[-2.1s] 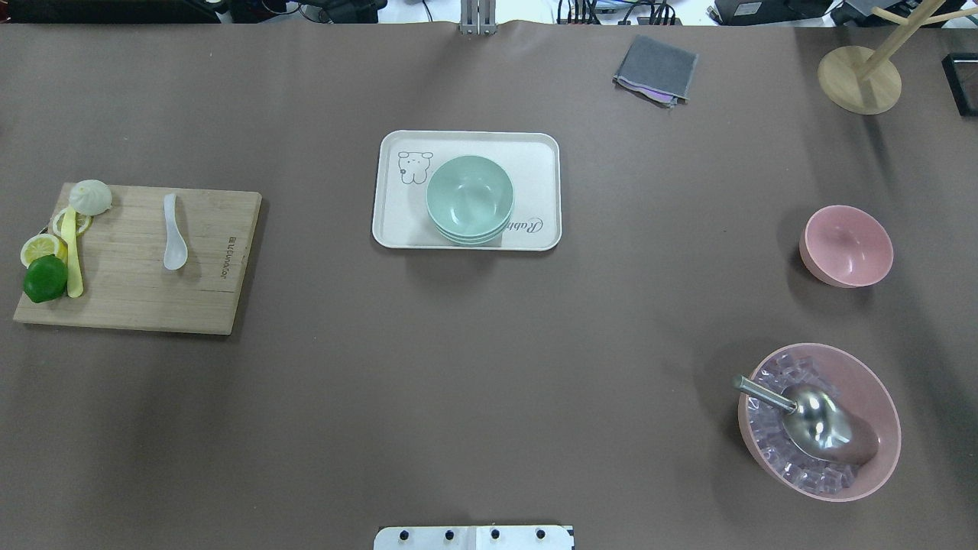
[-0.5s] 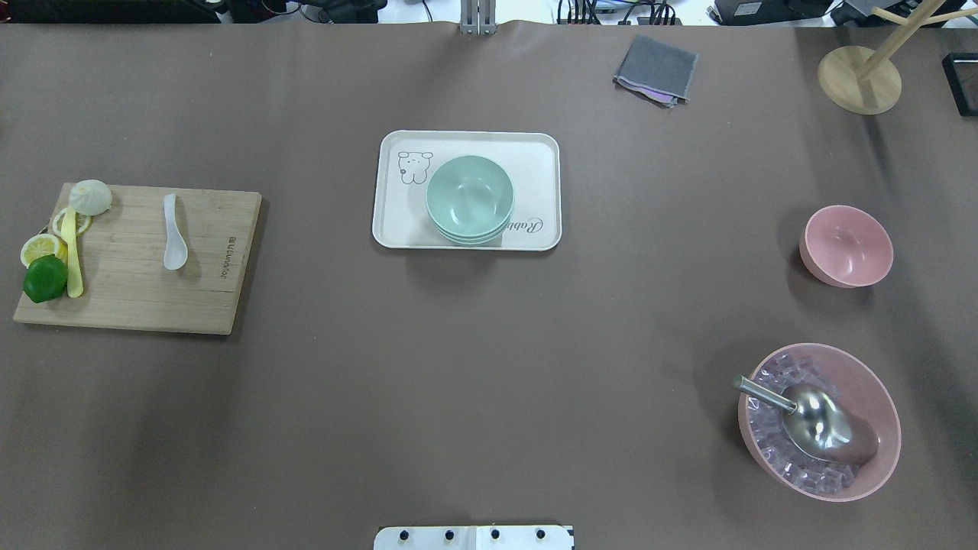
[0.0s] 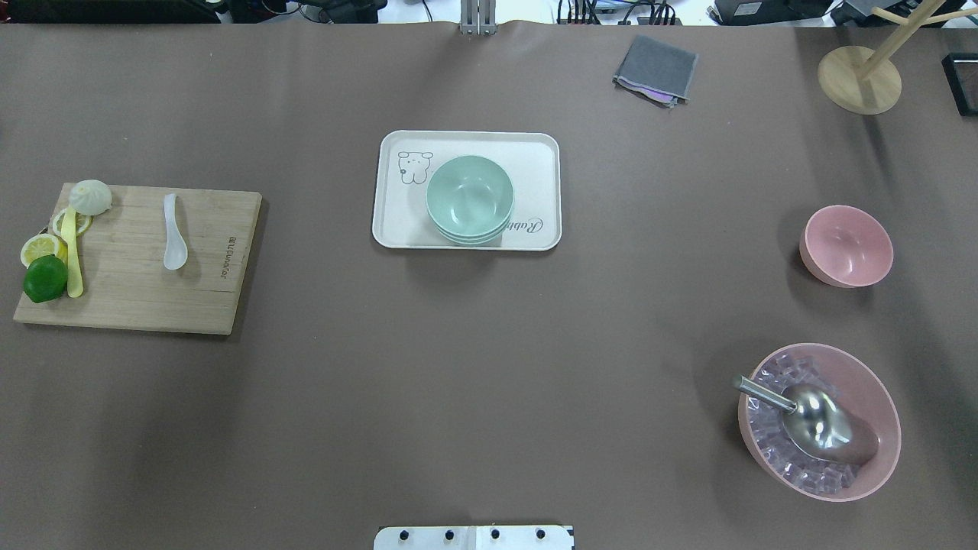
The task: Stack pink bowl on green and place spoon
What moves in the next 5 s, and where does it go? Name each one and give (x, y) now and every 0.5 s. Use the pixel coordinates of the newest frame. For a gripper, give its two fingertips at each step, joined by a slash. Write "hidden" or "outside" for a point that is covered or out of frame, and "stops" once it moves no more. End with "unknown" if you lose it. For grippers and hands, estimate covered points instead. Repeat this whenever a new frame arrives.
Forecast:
small pink bowl: (847, 246) (847, 246) (847, 246) (829, 227) (807, 204) (785, 180) (705, 169) (610, 161) (515, 153) (491, 156) (485, 161)
white soup spoon: (174, 237) (174, 237) (174, 237) (174, 237) (174, 237) (174, 237) (174, 237) (174, 237) (174, 237) (187, 228) (203, 217)
robot's left gripper: outside outside outside outside outside outside (51, 186)/(109, 175) (111, 209)/(161, 200) (141, 228)/(183, 221) (165, 231)/(185, 228) (179, 220)/(190, 218)
robot's right gripper: outside (949, 220)/outside (877, 227)/(927, 224) (863, 238)/(906, 236) (875, 241)/(883, 241) (833, 202)/(835, 202) (704, 154)/(706, 156) (574, 177)/(576, 178) (541, 178)/(544, 179) (534, 176)/(536, 178) (532, 179)/(535, 180)

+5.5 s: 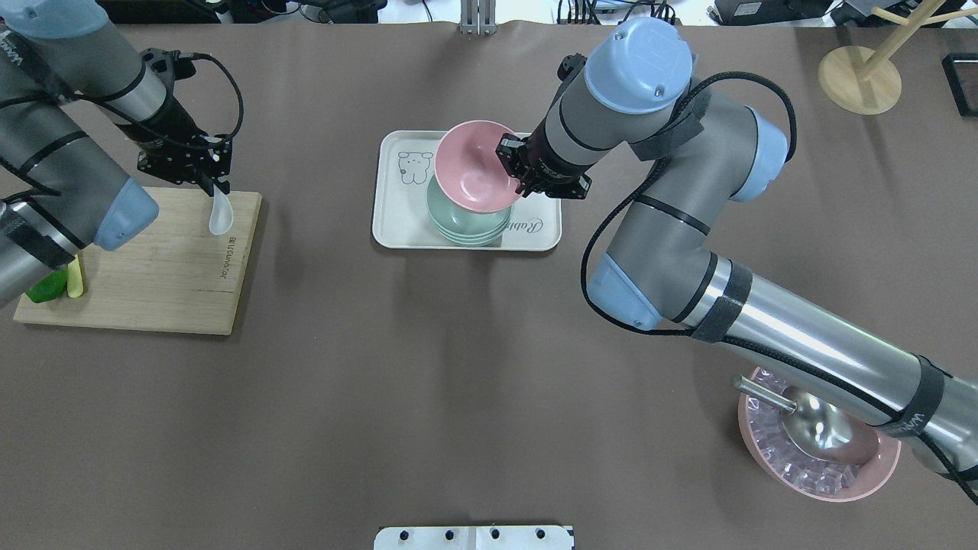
small pink bowl: (480, 167) (468, 182) (468, 192) stops
white soup spoon: (218, 206) (296, 167) (376, 159) (433, 169) (455, 183) stops
robot's left gripper: (216, 193)/(227, 191) (291, 153)/(302, 149) (371, 150)/(382, 145) (435, 161)/(445, 156) (353, 176)/(389, 161) (116, 165)/(161, 154) outside outside outside outside outside
robot's right gripper: (521, 189)/(524, 190) (506, 201)/(509, 203) (518, 181)/(553, 199) (642, 148)/(695, 174) (696, 142)/(749, 167) (830, 143)/(883, 154) (955, 148)/outside outside outside outside outside

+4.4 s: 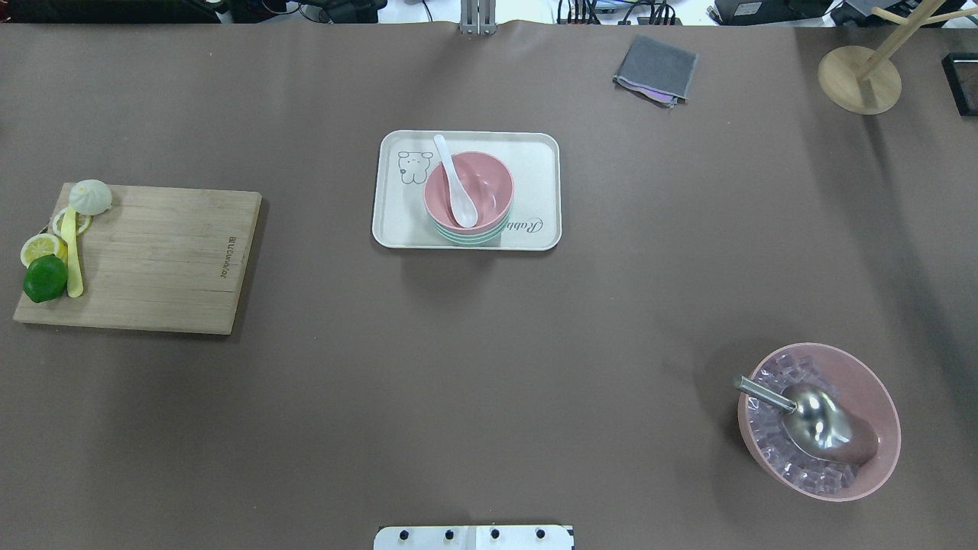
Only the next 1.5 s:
robot's right gripper: outside outside (975, 159)/outside (971, 160)/outside

